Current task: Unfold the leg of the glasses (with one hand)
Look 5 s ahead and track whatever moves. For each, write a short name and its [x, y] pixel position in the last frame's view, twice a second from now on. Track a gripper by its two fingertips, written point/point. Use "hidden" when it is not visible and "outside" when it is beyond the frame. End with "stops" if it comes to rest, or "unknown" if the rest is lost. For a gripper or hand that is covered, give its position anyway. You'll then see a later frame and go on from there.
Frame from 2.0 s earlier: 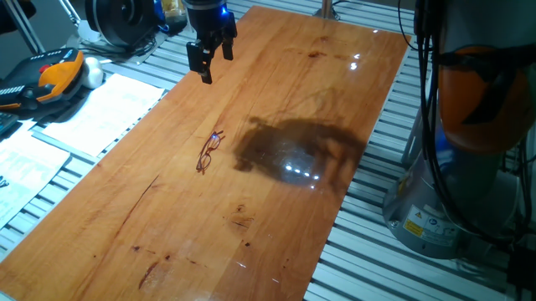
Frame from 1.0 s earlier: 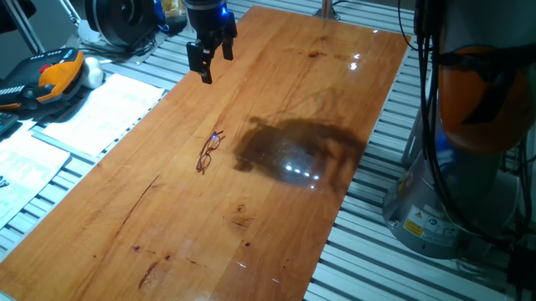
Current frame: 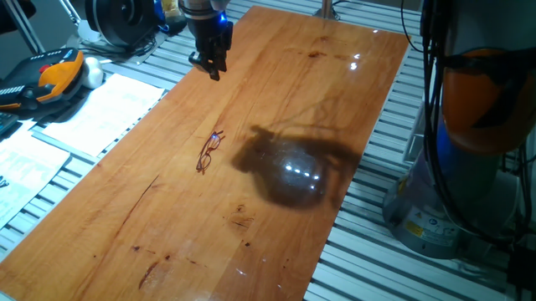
gripper: [214, 78]/[222, 68] [217, 74]/[217, 74] [211, 82]/[211, 82] [206, 91]/[206, 91] [202, 101]/[202, 101] [200, 109]/[200, 109] [198, 117]/[198, 117] [198, 129]/[198, 129] [197, 134]/[197, 134] [197, 138]/[197, 138] [199, 146]/[199, 146]

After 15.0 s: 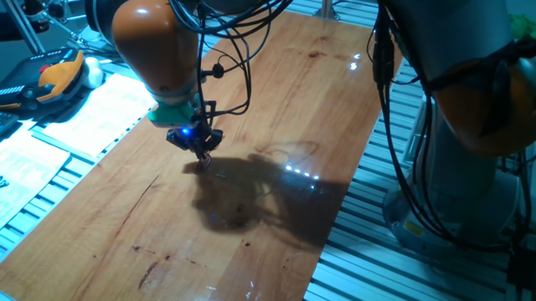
thin-framed glasses: [209, 152] [209, 150] [208, 143] [204, 132] [205, 127] [205, 121] [206, 116] stops
gripper: [199, 153]/[202, 153] [200, 151]/[201, 151] [198, 137]/[198, 137] [194, 123]/[195, 123] [195, 116]/[196, 116] [196, 110]/[197, 110] [198, 106]/[199, 106] stops

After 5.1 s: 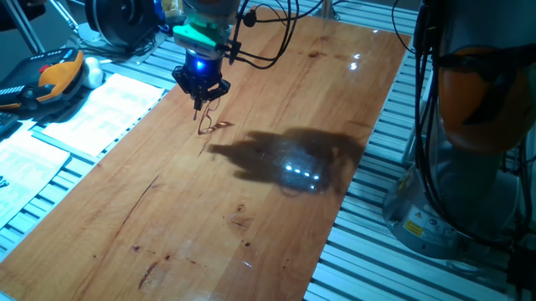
thin-framed glasses: [206, 114] [206, 114] [206, 114] [206, 114] [205, 114] [205, 113] [200, 110] [193, 107] [188, 110] stops
gripper: [197, 105]/[198, 105] [197, 105]/[198, 105] [197, 105]/[198, 106] [197, 105]/[198, 105] [197, 105]/[198, 105] [196, 105]/[197, 105] [192, 98]/[192, 98] [183, 94]/[184, 94] [177, 97]/[178, 97] stops

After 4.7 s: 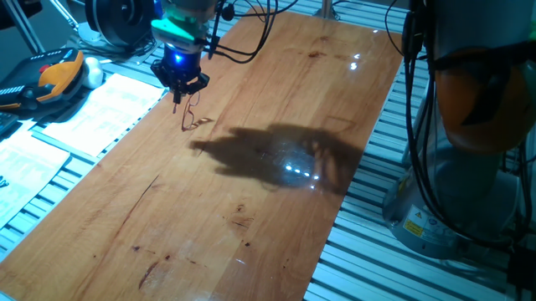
thin-framed glasses: [188, 110] [188, 111] [194, 115] [201, 117] [208, 119] stops
gripper: [176, 98]/[177, 99] [176, 101]/[177, 101] [176, 101]/[178, 102] [168, 104]/[187, 107] [168, 112]/[189, 112] [168, 115]/[188, 113] [175, 109]/[181, 107] [180, 101]/[180, 101] [181, 101]/[181, 101] [183, 102]/[183, 102] [186, 103]/[186, 103]

